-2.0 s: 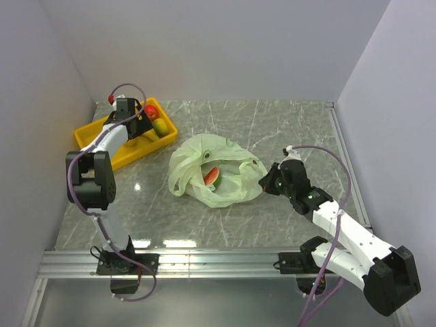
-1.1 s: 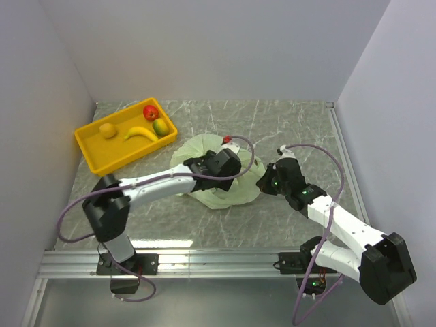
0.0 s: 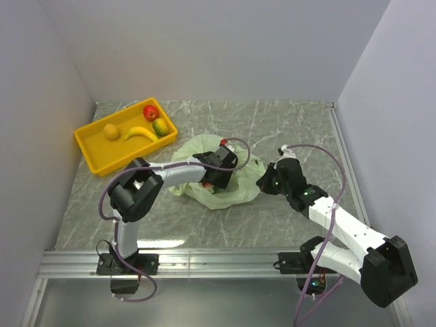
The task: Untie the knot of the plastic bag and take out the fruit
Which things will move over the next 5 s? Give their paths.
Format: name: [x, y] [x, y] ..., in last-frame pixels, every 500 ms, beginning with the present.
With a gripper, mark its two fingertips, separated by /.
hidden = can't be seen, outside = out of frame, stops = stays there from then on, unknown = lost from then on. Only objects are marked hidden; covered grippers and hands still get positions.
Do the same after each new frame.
light green plastic bag: [216, 171] [216, 171] [215, 170] [213, 170] [213, 170] [213, 170] [213, 170] [214, 171] [209, 170] [203, 169] [202, 170]
watermelon slice: [212, 179] [212, 179] [205, 161] [179, 134] [142, 129] [119, 140] [123, 143] stops
robot's left gripper: [208, 179]/[222, 184] [211, 180]/[223, 185] [210, 163]/[222, 167] [189, 123]/[199, 122] [119, 126]/[130, 117] [103, 134]/[120, 120] [149, 127]/[169, 122] [218, 165]/[233, 168] [180, 172]/[195, 171] [165, 169]/[186, 165] [164, 169]/[183, 166]
robot's right gripper: [257, 182]/[257, 182] [257, 181]/[257, 181] [257, 182]/[257, 182] [257, 182]/[257, 182] [257, 182]/[257, 182] [258, 183]/[258, 183] [258, 183]/[258, 183] [255, 184]/[255, 184] [253, 184]/[253, 184] [252, 184]/[252, 184] [241, 192]/[241, 192]

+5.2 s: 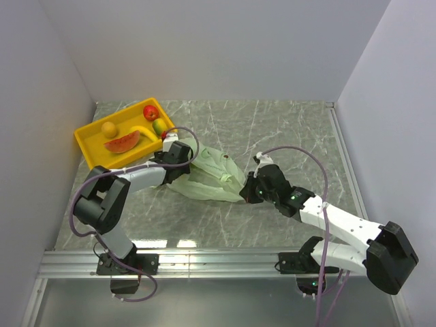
light green plastic bag: [202, 171] [205, 174] [211, 179] [216, 183] [216, 184] [215, 185] [212, 183] stops
yellow pear: hidden [185, 176] [197, 185] [206, 192] [207, 192] [205, 192] [204, 191] [203, 191] [203, 191] [219, 157] [173, 133]
robot's left gripper: [166, 170]/[182, 167] [178, 171]/[195, 169] [199, 181]/[212, 184] [200, 191]/[214, 192] [194, 189]/[215, 189] [192, 175]/[214, 184] [208, 182]/[223, 197] [202, 176]/[218, 192] [196, 187]/[209, 200] [207, 180]/[222, 192] [161, 134]/[179, 133]
robot's right gripper: [240, 193]/[240, 193] [243, 191]/[243, 191] [252, 190]/[252, 190] [254, 194]/[254, 194] [254, 196]/[254, 196] [253, 197]/[253, 197] stops

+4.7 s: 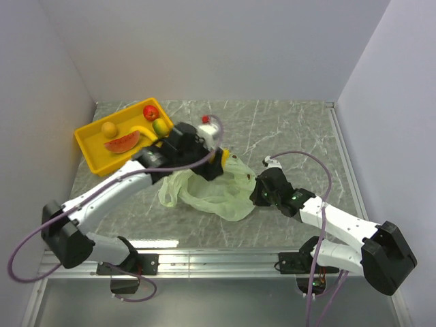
light green plastic bag: [211, 184] [208, 181] [207, 180] [207, 178] [207, 178] [206, 178] [208, 175] [209, 173] [208, 171] [207, 170] [211, 168]
yellow pear: [219, 157] [143, 126] [108, 144] hidden [127, 148] [132, 144] [132, 145] [132, 146] hidden hidden hidden
green apple: hidden [202, 162] [202, 161] [202, 161] hidden hidden hidden hidden hidden hidden [126, 144]
robot's left gripper: [208, 161]/[222, 172] [129, 139]/[147, 131] [101, 152]/[118, 138] [144, 145]/[165, 137] [199, 180]/[217, 180] [194, 176]/[215, 172] [194, 158]/[215, 153] [200, 157]/[218, 153] [202, 167]/[221, 169] [186, 148]/[204, 149] [112, 150]/[128, 138]
robot's right gripper: [251, 197]/[251, 197] [249, 196]/[249, 196] [248, 193]/[248, 193] [246, 191]/[246, 191] [243, 191]/[243, 191] [243, 192]/[243, 192] [241, 203]/[241, 203] [239, 205]/[239, 205] [244, 195]/[244, 195] [248, 191]/[248, 191] [252, 185]/[252, 185]

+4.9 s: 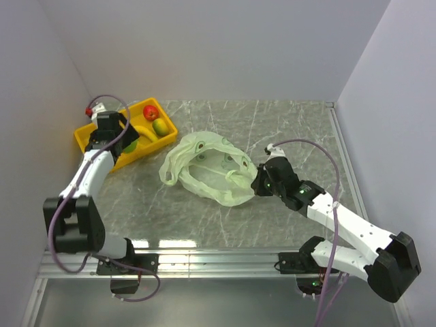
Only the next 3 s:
light green plastic bag: [209, 168] [219, 165] [244, 153] [290, 157] [296, 155] stops
green apple: [128, 143] [115, 150] [104, 151] stops
robot's left gripper: [117, 145]/[134, 134] [100, 152]/[117, 136] [99, 144]/[117, 128] [119, 120]/[143, 111] [71, 142]/[100, 130] [77, 177]/[104, 165] [68, 186]/[93, 171]
robot's right gripper: [252, 185]/[252, 185] [260, 180]/[260, 180] [289, 159]/[289, 159] [328, 167]/[336, 174] [341, 153]/[361, 171] [342, 174]/[367, 184] [331, 174]/[356, 182]

